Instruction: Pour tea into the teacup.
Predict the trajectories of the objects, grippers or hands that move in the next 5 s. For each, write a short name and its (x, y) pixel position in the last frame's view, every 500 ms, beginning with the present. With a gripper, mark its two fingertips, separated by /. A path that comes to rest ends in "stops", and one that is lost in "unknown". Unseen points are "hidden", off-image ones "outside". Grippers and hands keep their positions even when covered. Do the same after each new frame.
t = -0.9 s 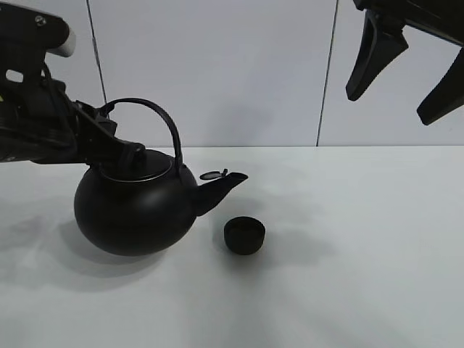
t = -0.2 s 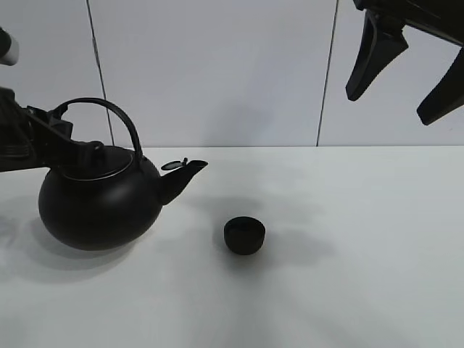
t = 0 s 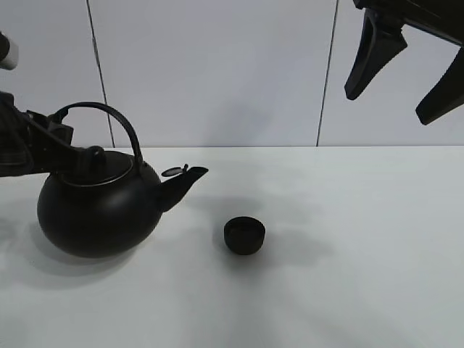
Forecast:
black teapot: (104, 196) (91, 217) (96, 220) (104, 228) stops
left gripper: (72, 134)/(93, 159) (59, 152)/(79, 181) (62, 158)/(86, 188) (73, 165)/(94, 196) (81, 164)/(97, 195) (63, 187)/(65, 219) (47, 205)/(44, 237) (33, 193)/(35, 220) (24, 107)/(26, 131) (86, 32)/(93, 70) (151, 60)/(109, 77)

